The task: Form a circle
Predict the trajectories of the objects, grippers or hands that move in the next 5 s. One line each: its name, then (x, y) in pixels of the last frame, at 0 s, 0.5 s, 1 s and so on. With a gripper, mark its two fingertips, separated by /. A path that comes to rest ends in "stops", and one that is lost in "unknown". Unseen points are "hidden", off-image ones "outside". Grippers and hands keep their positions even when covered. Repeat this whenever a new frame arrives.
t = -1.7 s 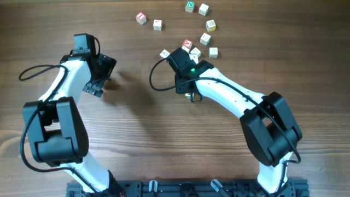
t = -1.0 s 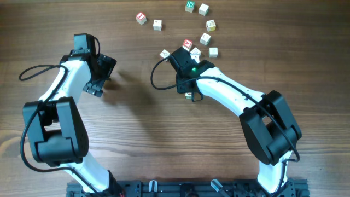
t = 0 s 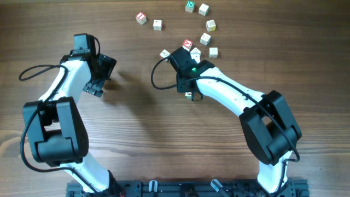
robot's right gripper: (190, 83)/(191, 83) (191, 84)/(192, 84) (202, 58)/(202, 58) (202, 61)/(202, 61) (196, 67)/(196, 67) (191, 73)/(192, 73) (195, 74)/(196, 74) (200, 74)/(201, 74) (198, 75)/(199, 75) (196, 75)/(196, 75) (205, 79)/(205, 79)

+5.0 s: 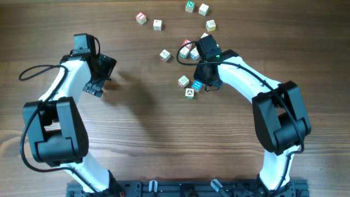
robot's right gripper: (205, 79)/(205, 79) (207, 84)/(207, 84) (204, 80)/(204, 80) (206, 85)/(206, 85) (202, 80)/(202, 80) (201, 79)/(202, 79) (200, 81)/(200, 81) (201, 82)/(202, 82) (194, 67)/(194, 67) (190, 69)/(191, 69) (187, 71)/(187, 71)

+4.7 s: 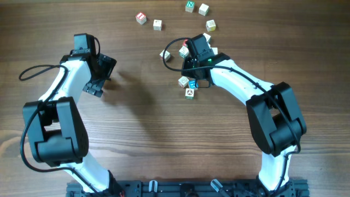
robot's right gripper: (189, 69)/(189, 69) (187, 72)/(187, 72) (186, 74)/(186, 74) (186, 75)/(186, 75) (186, 75)/(186, 75) (186, 75)/(186, 75) (186, 76)/(187, 76) (189, 72)/(189, 72) (199, 79)/(199, 79) (201, 93)/(201, 93) (200, 91)/(200, 91)

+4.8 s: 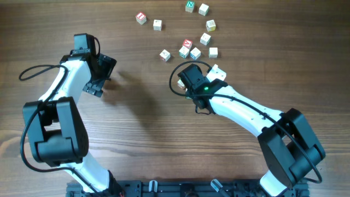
robot's right gripper: (202, 91)/(202, 92) (197, 91)/(198, 91) (196, 91)/(196, 91) (195, 91)/(195, 91) (194, 90)/(195, 90) (194, 93)/(194, 93) (196, 91)/(196, 92) (196, 90)/(197, 90) (194, 91)/(194, 91) (195, 94)/(196, 94) (206, 87)/(206, 87)

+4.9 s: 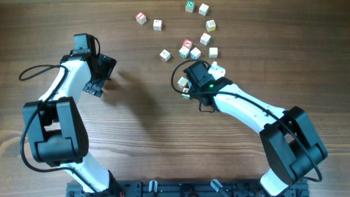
robot's right gripper: (203, 90)/(203, 90) (205, 82)/(205, 82) (203, 83)/(203, 83) (205, 89)/(206, 89) (201, 92)/(202, 93) (196, 90)/(196, 90) (195, 90)/(195, 90) (194, 93)/(195, 93) (194, 92)/(194, 92) stops

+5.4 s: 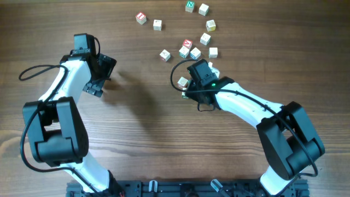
robot's left gripper: (101, 90)/(112, 68) (101, 90)/(112, 68) (101, 90)/(112, 68) (101, 90)/(112, 68) (101, 90)/(112, 68) (101, 90)/(112, 68) (101, 90)/(112, 68) (101, 90)/(112, 68) (97, 80)/(110, 57) (56, 98)/(65, 70) (84, 116)/(94, 100)
robot's right gripper: (194, 93)/(195, 93) (209, 91)/(209, 91) (239, 82)/(240, 82) (245, 78)/(245, 78) (250, 92)/(274, 103) (281, 99)/(310, 106) (268, 93)/(296, 95) (254, 100)/(281, 100) stops

